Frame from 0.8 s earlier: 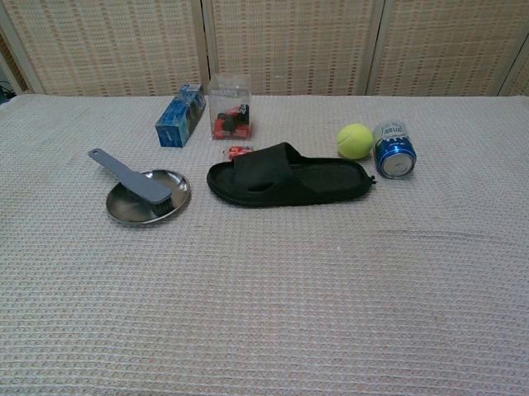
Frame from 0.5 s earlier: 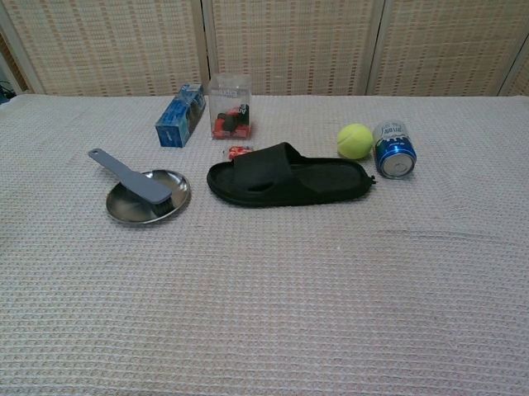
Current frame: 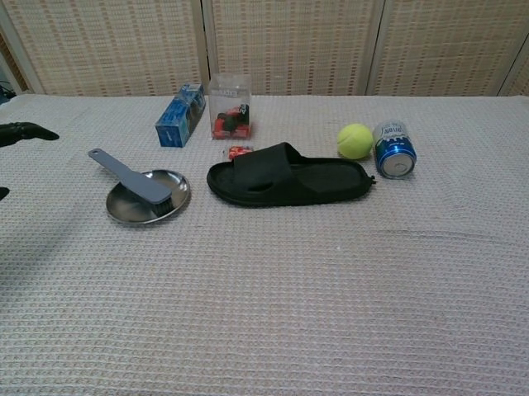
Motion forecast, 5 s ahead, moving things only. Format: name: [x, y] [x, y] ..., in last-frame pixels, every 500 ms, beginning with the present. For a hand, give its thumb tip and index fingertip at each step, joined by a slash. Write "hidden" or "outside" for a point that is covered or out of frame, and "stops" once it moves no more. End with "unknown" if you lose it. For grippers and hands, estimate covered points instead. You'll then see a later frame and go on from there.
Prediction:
grey shoe brush: [136, 181] [136, 181] [132, 184] [127, 185] [126, 186] [126, 187] [125, 186] [132, 175] [157, 155] [181, 150] [212, 156]
left robot hand: [8, 191]/[59, 137] [121, 187]/[154, 155] [109, 187]/[145, 157] [117, 187]/[152, 148] [124, 198]/[159, 159] [124, 200]/[151, 171] [126, 197]/[144, 175] [135, 185]/[149, 164] [157, 165]/[170, 142] [181, 159]/[192, 136] [208, 167]/[222, 143]
right robot hand: outside outside outside outside outside outside outside [527, 161]/[511, 101] [447, 179]/[411, 133] [378, 195]/[333, 168] [366, 202]/[324, 181]

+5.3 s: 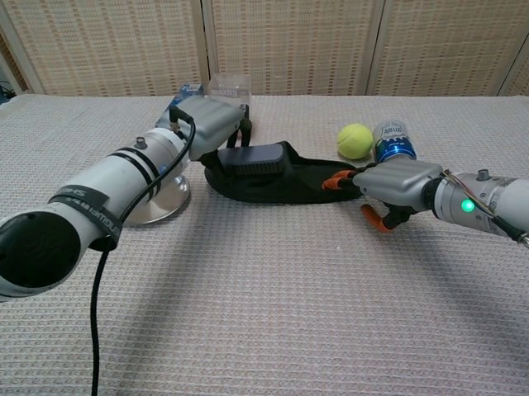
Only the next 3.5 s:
grey shoe brush: [236, 160] [227, 156] [229, 156] [232, 161] [216, 160] [158, 172] [131, 186] [130, 186]
left robot hand: [227, 172]/[245, 147] [220, 170]/[237, 144] [220, 170]/[237, 143] [223, 173]/[242, 147] [211, 173]/[228, 146] [157, 183]/[171, 159] [129, 198]/[145, 174] [123, 191]/[156, 152]
right robot hand: [363, 207]/[322, 186] [364, 206]/[323, 186] [365, 206]/[324, 186] [367, 205]/[325, 180] [370, 194]/[325, 150] [398, 144]/[347, 80] [406, 150]/[355, 86] [422, 139]/[370, 71]

